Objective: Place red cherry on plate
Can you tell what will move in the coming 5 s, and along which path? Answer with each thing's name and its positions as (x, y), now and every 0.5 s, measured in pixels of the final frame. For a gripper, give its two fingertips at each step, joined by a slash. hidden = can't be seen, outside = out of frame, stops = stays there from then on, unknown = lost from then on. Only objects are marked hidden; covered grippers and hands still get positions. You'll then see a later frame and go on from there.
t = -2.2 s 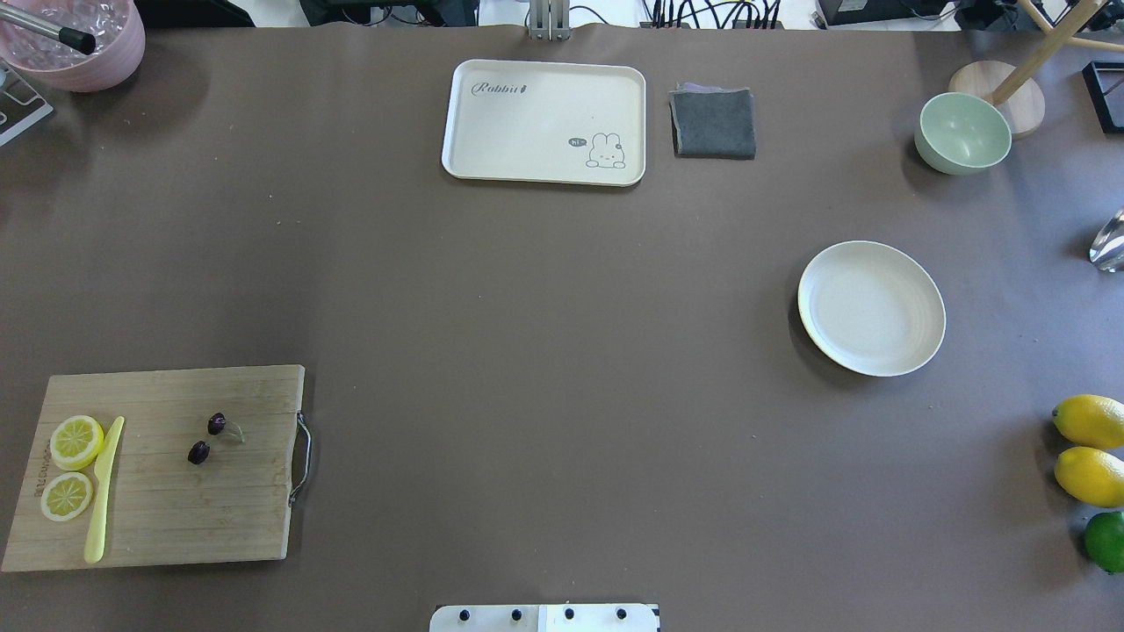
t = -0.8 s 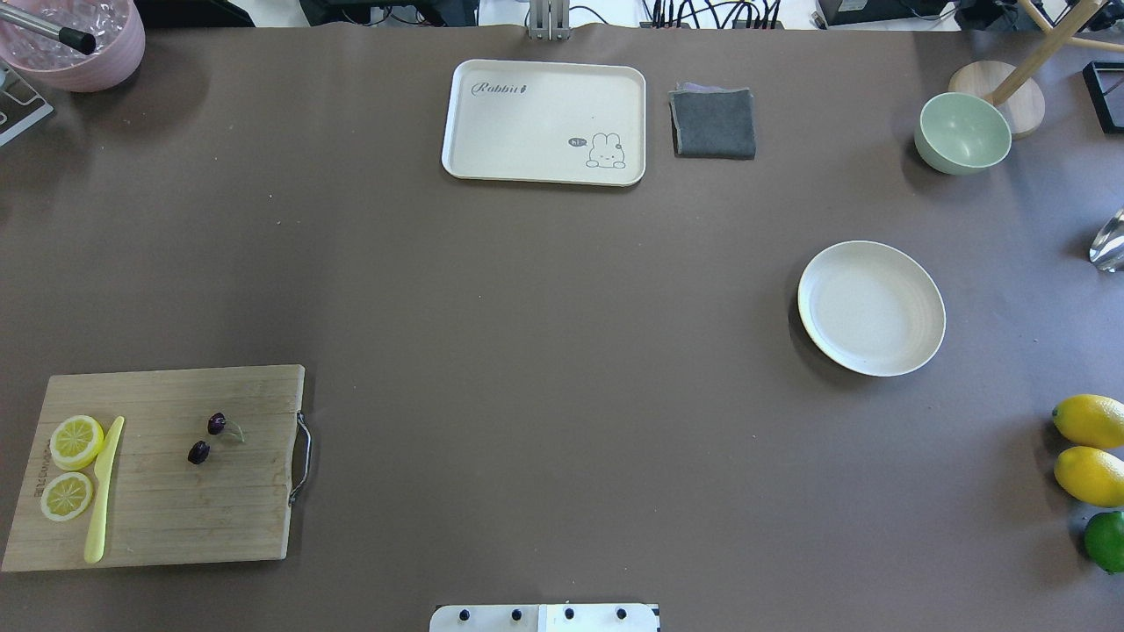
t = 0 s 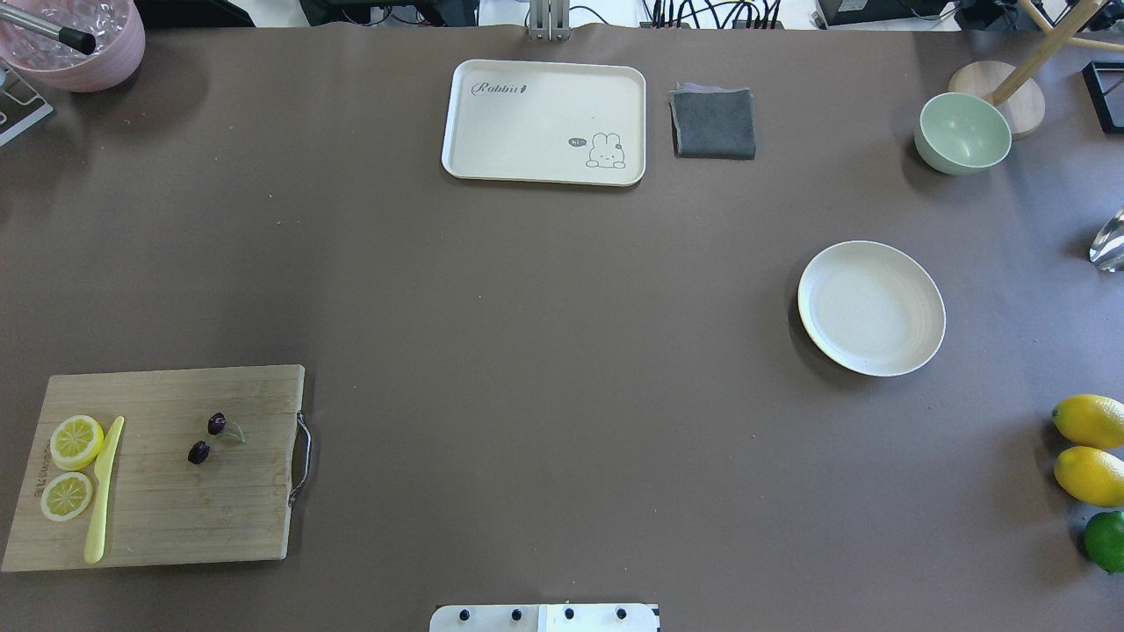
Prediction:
round white plate: (871, 309) (871, 309) (871, 309) (871, 309) (871, 309) (871, 309) (870, 309) (848, 315) (737, 341) (627, 368) (549, 397)
robot's left gripper: outside outside outside outside outside outside outside outside outside outside (81, 395)/(144, 388)
robot's right gripper: outside outside outside outside (1018, 272)/(1075, 274) (926, 293)/(979, 293) (911, 306)/(954, 306) (925, 309)/(929, 309) (836, 292)/(838, 292) (696, 349)/(699, 350) (618, 416)/(621, 417)

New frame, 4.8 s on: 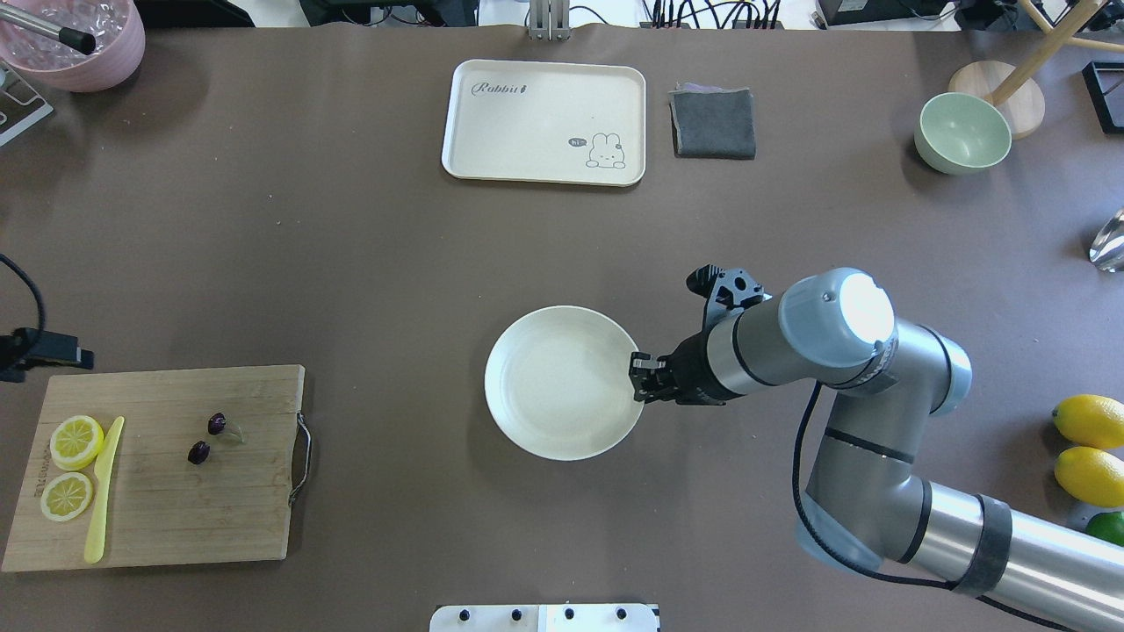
round white plate: (564, 383) (530, 416) (520, 425) stops
pair of dark red cherries: (211, 437) (211, 437) (211, 437) (214, 441) (242, 429) (359, 394) (514, 402) (525, 407) stops
robot's left gripper: (26, 371)/(90, 361) (133, 417)/(191, 412) (177, 433)/(228, 431) (202, 433)/(228, 433) (230, 427)/(234, 427) (360, 391)/(364, 390) (502, 401)/(505, 400) (509, 409)/(530, 404) (390, 357)/(464, 348) (182, 241)/(257, 256) outside
robot's right gripper: (641, 393)/(644, 394) (603, 430)/(606, 430) (582, 421)/(614, 428) (574, 414)/(635, 429) (583, 406)/(644, 421) (686, 337)/(746, 360) (769, 314)/(828, 333) (799, 304)/(859, 321) (850, 286)/(911, 298) (967, 284)/(1027, 286) (1099, 273)/outside

